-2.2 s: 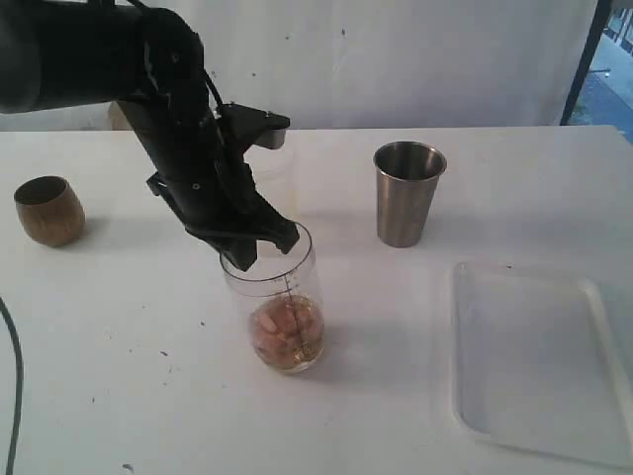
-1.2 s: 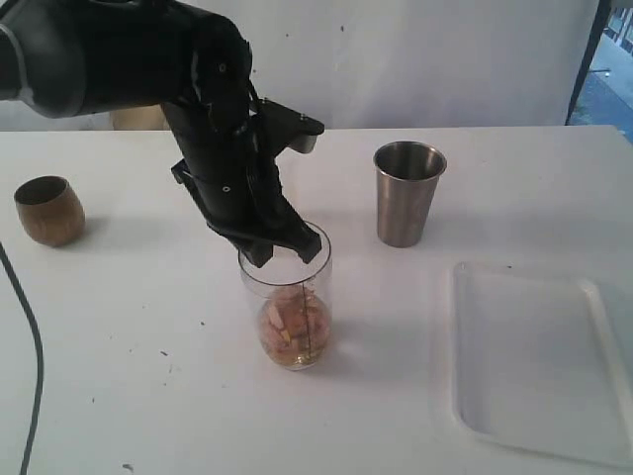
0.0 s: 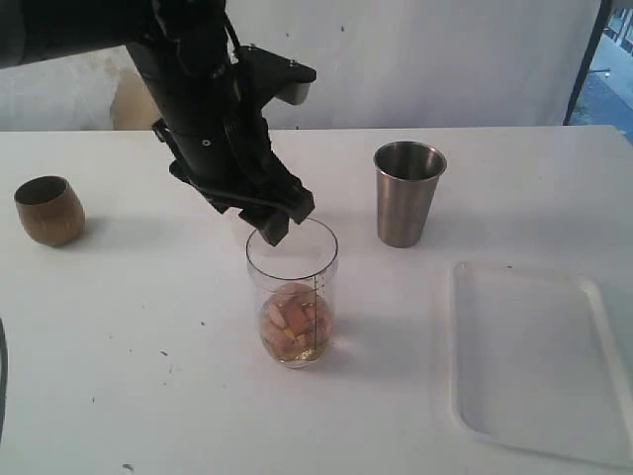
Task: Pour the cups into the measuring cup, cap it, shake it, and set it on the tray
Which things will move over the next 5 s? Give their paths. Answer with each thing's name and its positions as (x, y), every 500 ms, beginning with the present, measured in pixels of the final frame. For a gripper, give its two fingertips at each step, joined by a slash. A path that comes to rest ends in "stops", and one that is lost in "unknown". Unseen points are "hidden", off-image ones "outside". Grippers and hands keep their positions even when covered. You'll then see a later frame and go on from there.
clear domed shaker lid: hidden hidden hidden (329, 11) (328, 14) (328, 15) (328, 16) (328, 17) (318, 40) (305, 134) (292, 227)
robot's left gripper: (233, 210)/(285, 242) (180, 138)/(195, 147) (33, 82)/(33, 82) outside outside outside outside outside stops
robot's right gripper: outside outside outside outside outside outside outside outside outside (301, 107)/(346, 77) (259, 229)/(297, 192)

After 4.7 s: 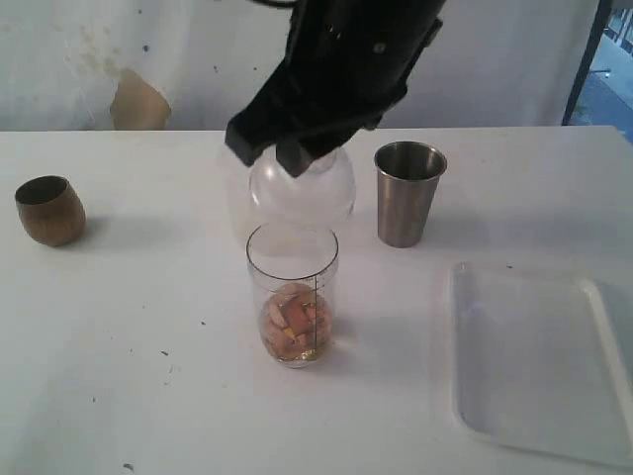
clear domed shaker lid: (302, 187) (291, 238) (294, 223) (278, 211) (289, 224) (295, 233) (293, 236) stops
robot's right gripper: (282, 171)/(323, 141) (275, 223)/(312, 185) (280, 202)/(320, 171) (254, 198)/(295, 172) (274, 190)/(315, 163) (279, 216)/(318, 189) (275, 220)/(313, 192) (275, 224)/(313, 197) (272, 225)/(310, 198) (272, 226)/(310, 199) (268, 228)/(305, 201)

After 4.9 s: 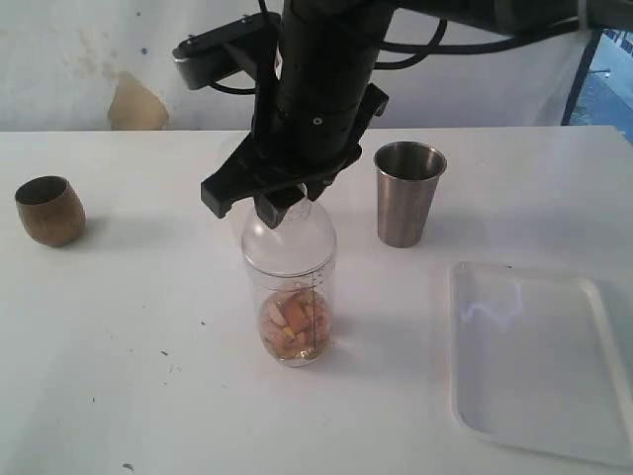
robot's right gripper: (269, 228)/(305, 201) (267, 229)/(303, 202) (261, 247)/(313, 204) (262, 239)/(319, 193) (284, 163)/(292, 156) (280, 197)/(280, 197) (280, 95)/(294, 84) (350, 207)/(430, 138) (308, 239)/(385, 173) (295, 272)/(385, 184) (323, 340)/(408, 262)

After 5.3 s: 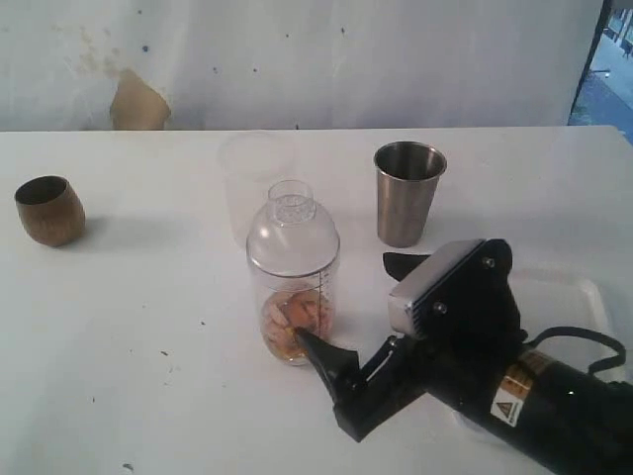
clear measuring cup with brown pieces: (295, 292) (295, 292) (295, 292) (304, 282) (304, 282) (314, 262) (302, 226) (325, 220) (271, 240) (245, 276) (238, 283)
clear domed shaker lid: (294, 235) (293, 234) (293, 234) (303, 224) (303, 224) (313, 205) (302, 155) (320, 156) (270, 174) (237, 217) (229, 227)
robot's right gripper: (301, 337)/(383, 265) (265, 331)/(341, 267) (247, 309)/(322, 250) (260, 282)/(340, 239) (260, 281)/(339, 237) (270, 267)/(338, 228) (252, 225)/(322, 189) (272, 224)/(342, 183) (230, 239)/(293, 188) (198, 299)/(245, 240) (199, 300)/(248, 244)

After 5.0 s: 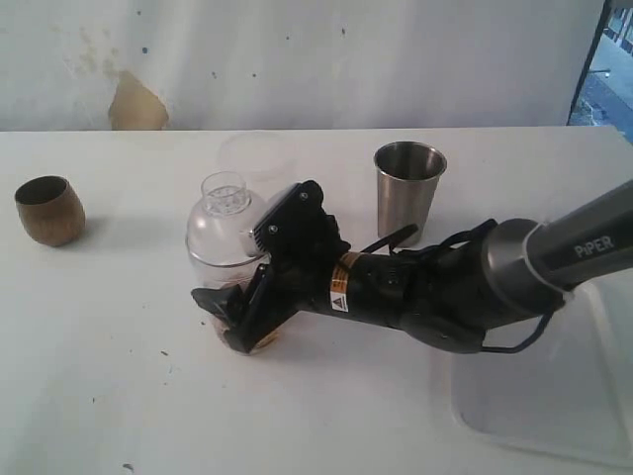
clear measuring cup with brown pieces: (238, 283) (241, 281) (243, 278) (244, 275) (246, 273) (244, 269) (251, 245) (297, 156) (354, 58) (358, 61) (361, 63)
clear domed shaker lid: (229, 227) (232, 223) (234, 220) (234, 217) (235, 214) (233, 208) (236, 181) (279, 94) (336, 1) (326, 15) (317, 28)
robot's right gripper: (200, 300)/(248, 244) (205, 299)/(254, 245) (224, 324)/(277, 258) (210, 301)/(269, 239) (196, 288)/(259, 231) (195, 289)/(255, 235) (204, 277)/(257, 233) (263, 96)/(333, 53) (308, 55)/(369, 8) (319, 79)/(365, 26) (322, 70)/(359, 8)

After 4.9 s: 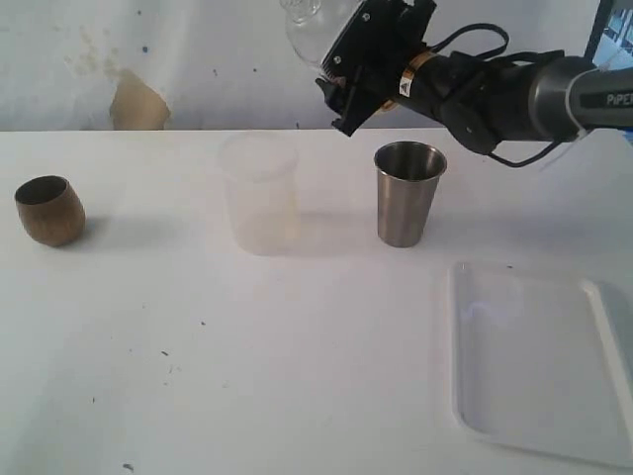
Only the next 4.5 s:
clear measuring cup with brown pieces: (361, 63) (365, 64) (371, 75) (366, 73) (354, 67) (352, 62) (351, 60) (348, 54) (346, 50) (346, 49)
clear domed shaker lid: (318, 27) (309, 38) (308, 69) (305, 87) (295, 98) (294, 101) stops
robot's right gripper: (321, 75)/(359, 15) (333, 86)/(355, 21) (339, 101)/(345, 35) (345, 100)/(338, 36) (338, 99)/(320, 39) (339, 95)/(315, 38) (337, 89)/(312, 33) (335, 83)/(307, 29) stops

